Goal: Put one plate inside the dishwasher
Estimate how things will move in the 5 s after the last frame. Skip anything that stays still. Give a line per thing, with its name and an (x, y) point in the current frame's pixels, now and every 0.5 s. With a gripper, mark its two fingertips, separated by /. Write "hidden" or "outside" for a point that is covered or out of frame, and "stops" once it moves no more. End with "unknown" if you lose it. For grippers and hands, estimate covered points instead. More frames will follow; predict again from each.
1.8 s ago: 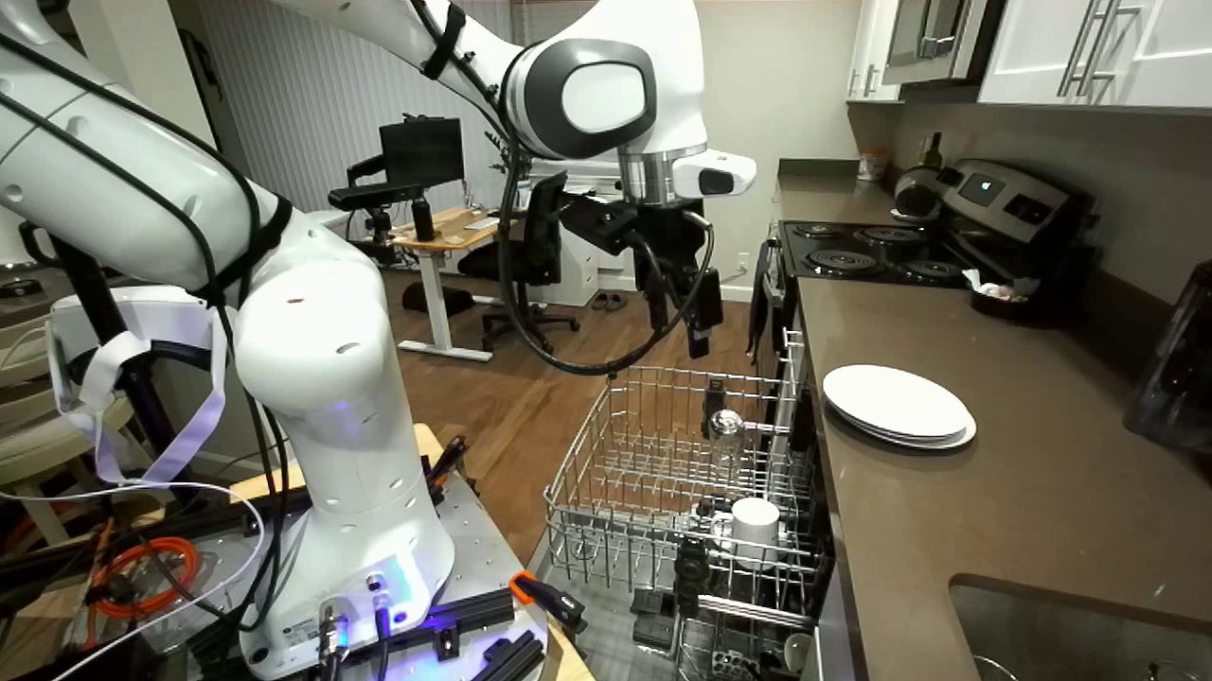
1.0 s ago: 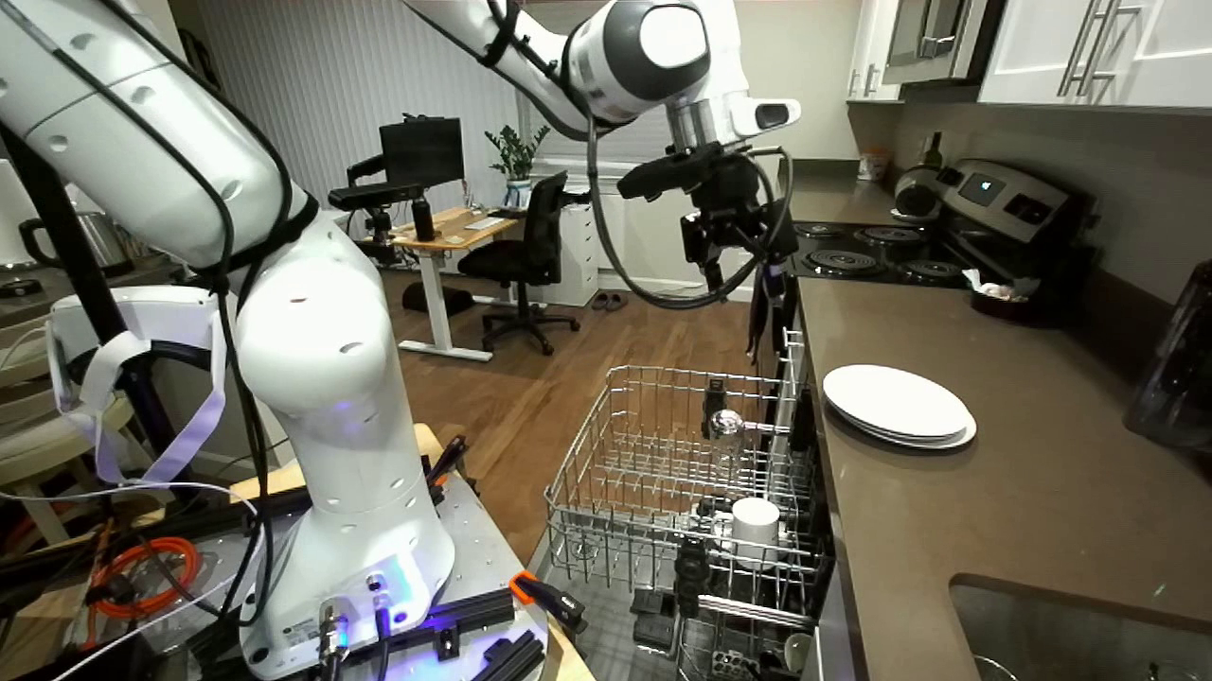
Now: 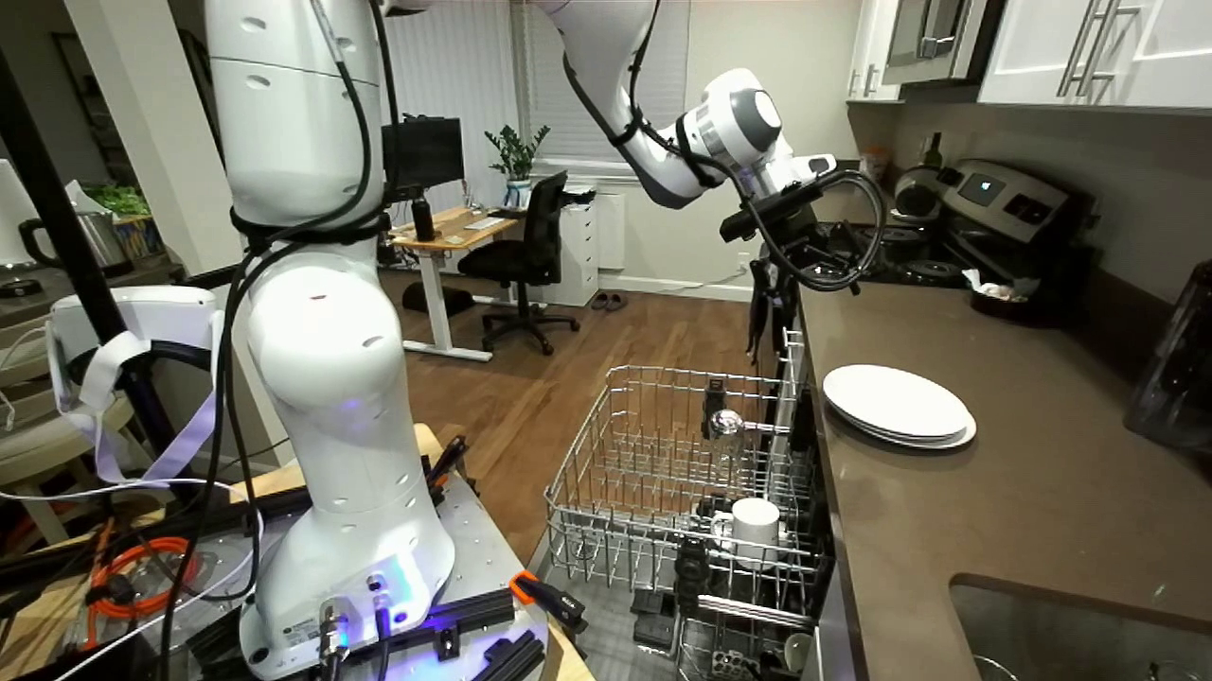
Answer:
gripper: (855, 295)/(797, 316) (848, 312)/(795, 333) (852, 320)/(799, 342) (887, 347)/(835, 372) (903, 360)/(854, 383) (899, 358)/(852, 379) (892, 355)/(846, 375) stops

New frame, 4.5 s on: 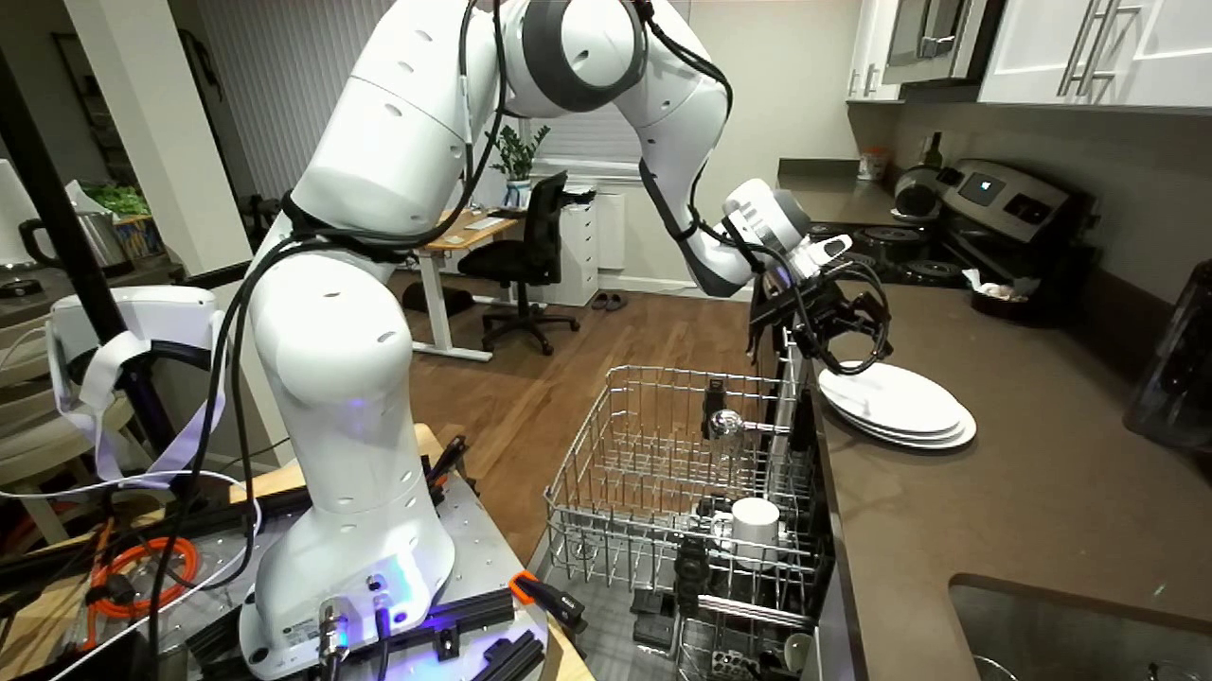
gripper: (888, 354)/(842, 372) (888, 354)/(842, 371) (887, 351)/(841, 368) (886, 348)/(840, 365) (885, 348)/(840, 366) (887, 333)/(844, 357) (884, 305)/(842, 332) (872, 321)/(831, 345) (870, 332)/(829, 353) stops

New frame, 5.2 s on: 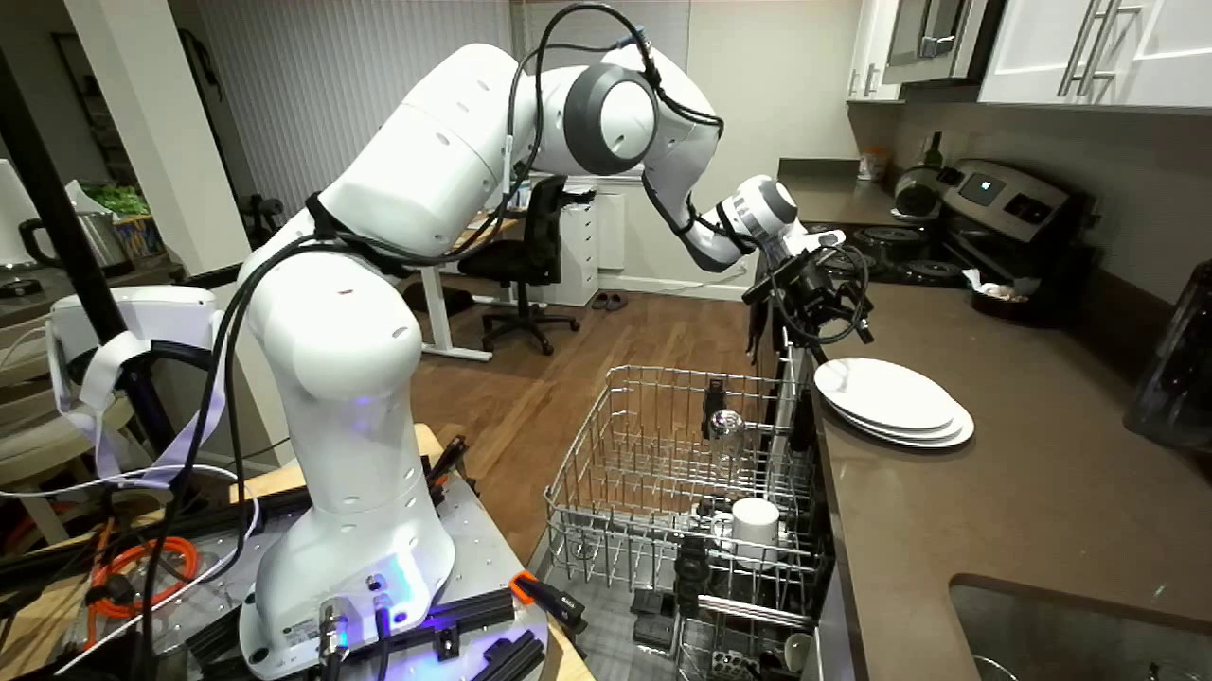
gripper: (869, 343)/(828, 364) (868, 356)/(835, 371) (865, 358)/(835, 372) (854, 364)/(843, 370) (850, 362)/(847, 363) stops

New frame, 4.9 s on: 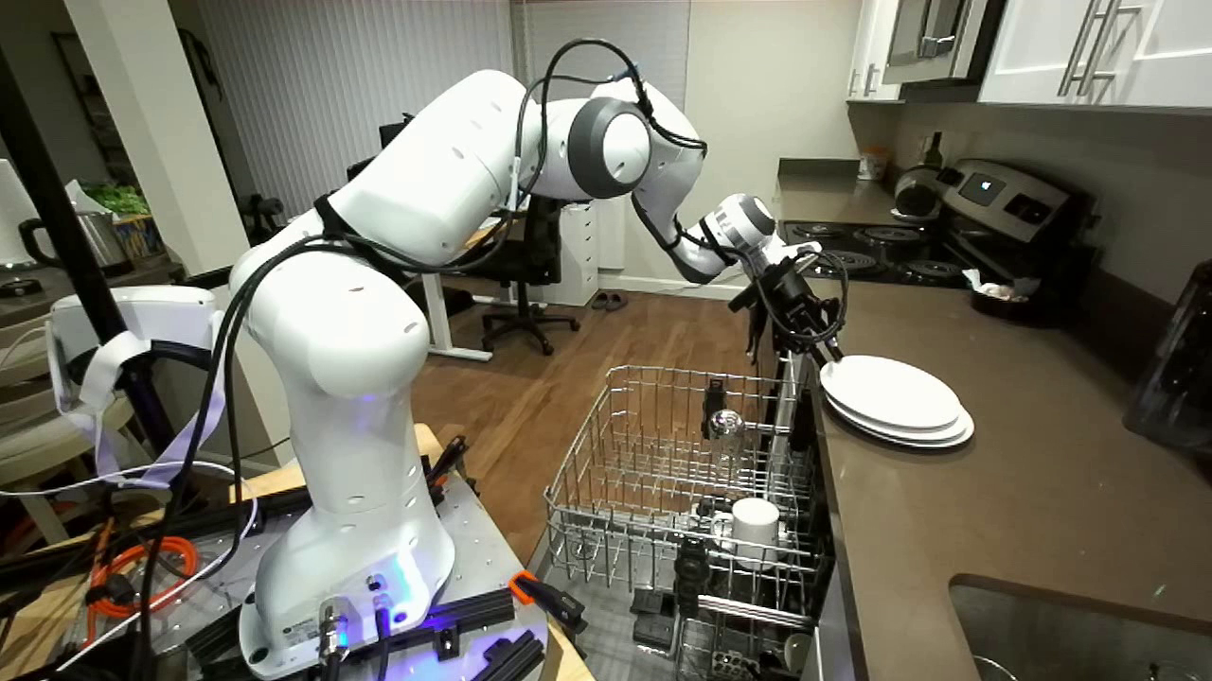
white plate: (890, 392) (890, 392) (890, 392) (903, 387) (898, 378) (887, 374) (876, 370) (861, 366) (830, 357) (803, 354) (791, 354)
gripper: (841, 359)/(828, 367) (846, 361)/(830, 371) (851, 361)/(838, 370) (853, 361)/(850, 363) (847, 351)/(845, 353) (836, 337)/(834, 339) (830, 334)/(828, 336) (817, 343)/(815, 345) (789, 337)/(788, 339) (764, 331)/(763, 333) (755, 330)/(753, 332)

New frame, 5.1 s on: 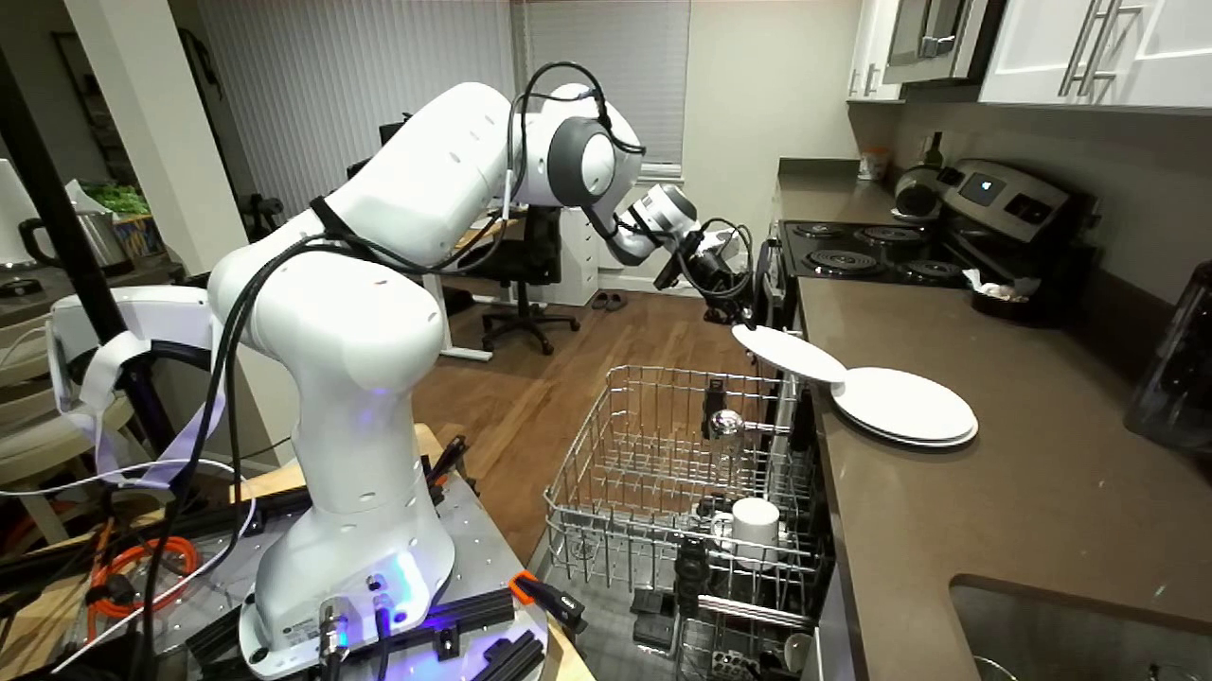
white plate: (790, 354) (775, 352) (760, 350) (749, 353) (736, 350) (726, 355) (695, 369) (664, 382) (659, 386) (657, 389) (646, 387)
gripper: (754, 330)/(753, 331) (739, 321)/(738, 323) (728, 319)/(726, 321) (720, 323)/(718, 324) (703, 320)/(701, 321) (702, 322)/(700, 323) (677, 338)/(675, 339) (646, 348)/(644, 348) (643, 353)/(641, 353) (642, 359)/(640, 359) (630, 353)/(627, 353)

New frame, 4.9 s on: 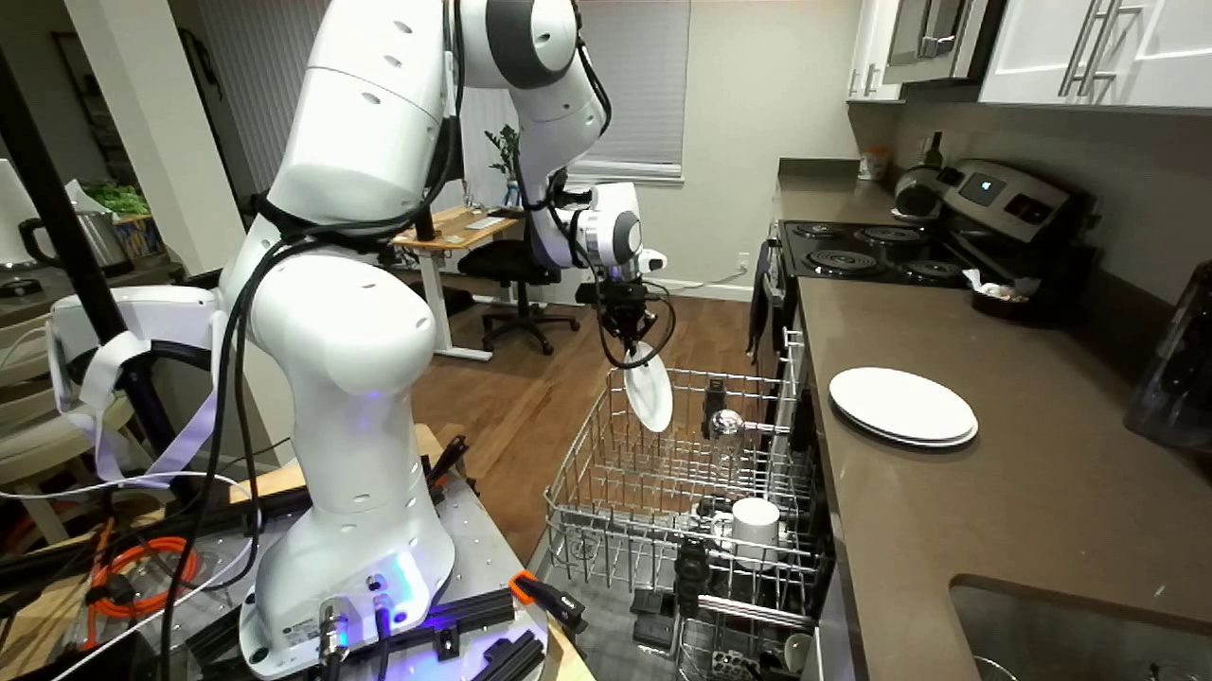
white plate: (648, 386) (633, 391) (619, 397) (616, 397) (615, 396) (614, 396) (614, 398) (614, 399) (614, 401) (613, 397) (612, 388)
gripper: (632, 355)/(630, 354) (615, 348)/(613, 348) (607, 365)/(605, 364) (610, 368)/(608, 367) (610, 366)/(608, 366) (606, 365)/(604, 364) (606, 367)/(604, 367) (605, 368)/(603, 367) (605, 370)/(603, 369) (605, 365)/(603, 365) (606, 354)/(603, 353)

